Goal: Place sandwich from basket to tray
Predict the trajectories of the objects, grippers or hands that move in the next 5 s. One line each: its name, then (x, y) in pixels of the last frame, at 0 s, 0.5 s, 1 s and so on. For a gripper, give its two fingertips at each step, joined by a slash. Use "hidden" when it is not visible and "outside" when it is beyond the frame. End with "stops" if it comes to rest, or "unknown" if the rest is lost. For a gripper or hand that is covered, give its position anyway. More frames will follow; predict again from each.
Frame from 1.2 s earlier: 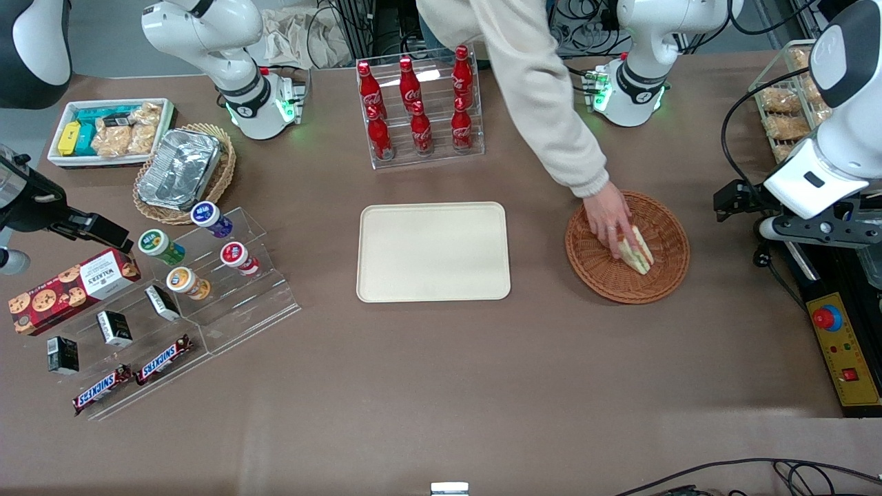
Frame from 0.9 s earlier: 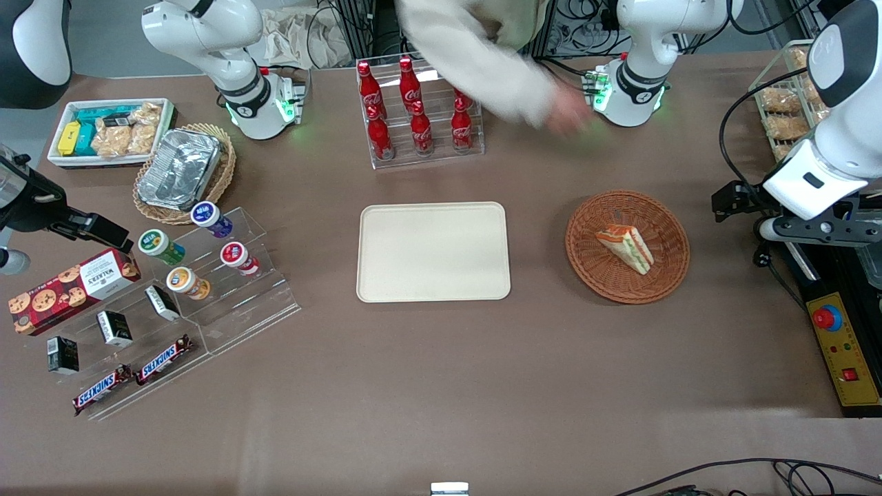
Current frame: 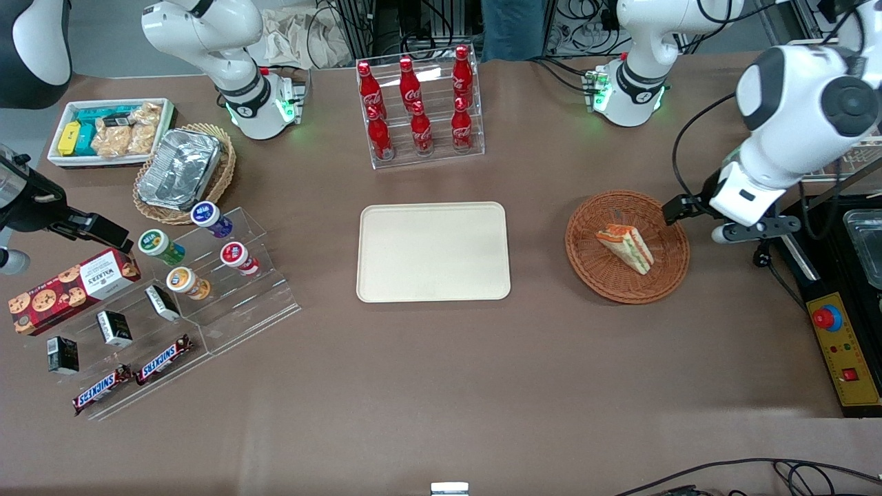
wrapped triangular sandwich: (627, 247) (627, 247) (627, 247) (627, 247) (627, 248) (635, 248) (631, 240) (625, 232) (537, 235) (515, 246) (497, 258)
gripper: (668, 222)/(711, 216) (647, 232)/(680, 214) (621, 256)/(645, 231) (618, 260)/(640, 234) (618, 251)/(630, 238) (632, 249)/(641, 240) (661, 234)/(669, 229) (626, 217)/(635, 215) (530, 211)/(539, 210) (468, 237)/(476, 237) (475, 251)/(483, 251)

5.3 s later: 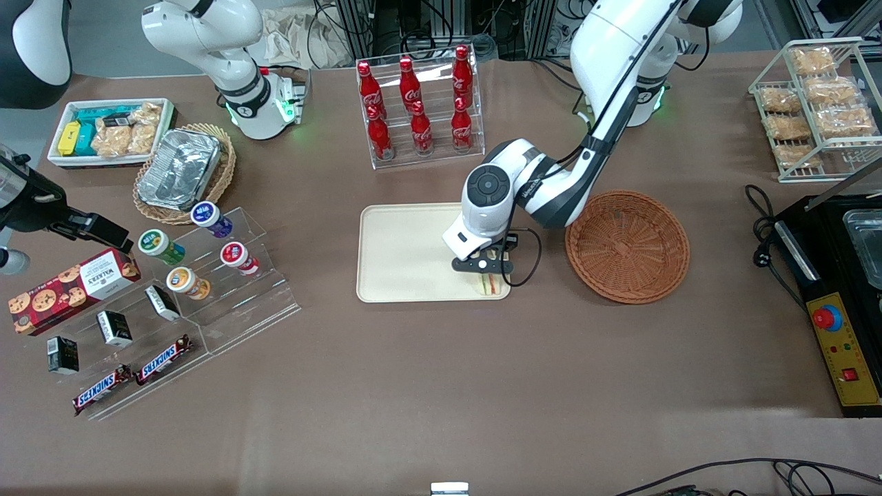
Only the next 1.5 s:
gripper: (475, 251)/(493, 252) (510, 246)/(552, 249) (641, 219)/(693, 231) (718, 205)/(777, 214)

